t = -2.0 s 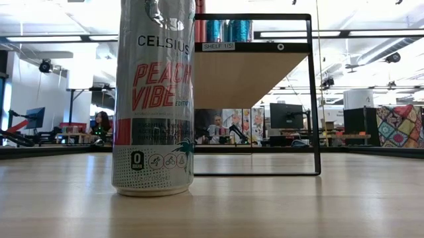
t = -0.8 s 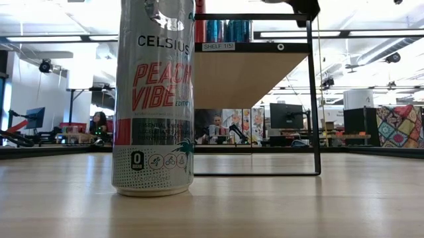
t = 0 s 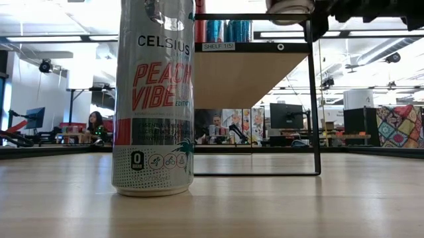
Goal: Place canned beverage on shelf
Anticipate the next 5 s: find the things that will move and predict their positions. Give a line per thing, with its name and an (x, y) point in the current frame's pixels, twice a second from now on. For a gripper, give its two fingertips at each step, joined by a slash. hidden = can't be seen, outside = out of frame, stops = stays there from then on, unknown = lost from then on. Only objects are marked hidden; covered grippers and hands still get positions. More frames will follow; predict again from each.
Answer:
red Coca-Cola can: (290, 0) (276, 5) (269, 8) (262, 11) (256, 15) (258, 17) stops
robot's right gripper: outside/(277, 8) (279, 1)/(266, 23) (270, 12)/(263, 32) (265, 32)/(259, 49) (258, 34)/(253, 51) (258, 32)/(254, 52) (264, 10)/(258, 34) outside/(268, 8) outside outside/(290, 8) (293, 21)/(293, 21)

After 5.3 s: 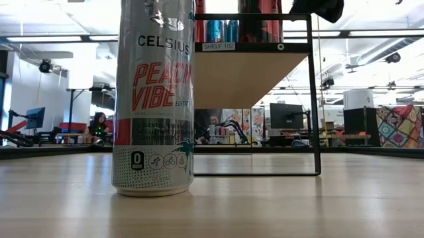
red Coca-Cola can: (260, 17) (256, 17) (249, 17) (248, 17) (247, 17) (245, 17) (243, 17) stops
robot's right gripper: (292, 21)/(292, 21) (283, 21)/(283, 21) (277, 18)/(277, 18) (278, 27)/(278, 27) (268, 23)/(268, 23) (268, 12)/(268, 12) (268, 6)/(268, 6) outside outside outside outside

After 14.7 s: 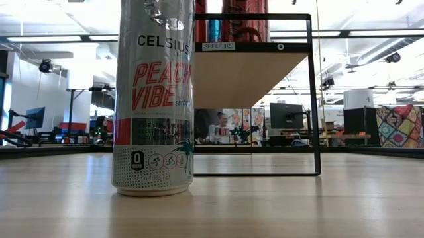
red Coca-Cola can: (245, 16) (245, 16) (245, 16) (245, 16) (245, 16) (245, 16) (245, 16) (245, 16) (244, 16) (237, 16) (236, 16)
robot's right gripper: outside outside outside outside outside outside outside (277, 2)/(277, 2) (269, 23)/(269, 23) (259, 16)/(259, 16) (268, 14)/(268, 14)

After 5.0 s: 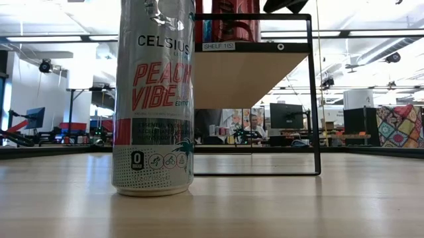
red Coca-Cola can: (236, 16) (227, 16) stops
robot's left gripper: outside outside outside outside outside outside outside outside outside outside (139, 18)/outside
robot's right gripper: (268, 14)/(268, 14) (256, 13)/(256, 13) (256, 13)/(256, 13) outside outside outside outside outside outside outside outside

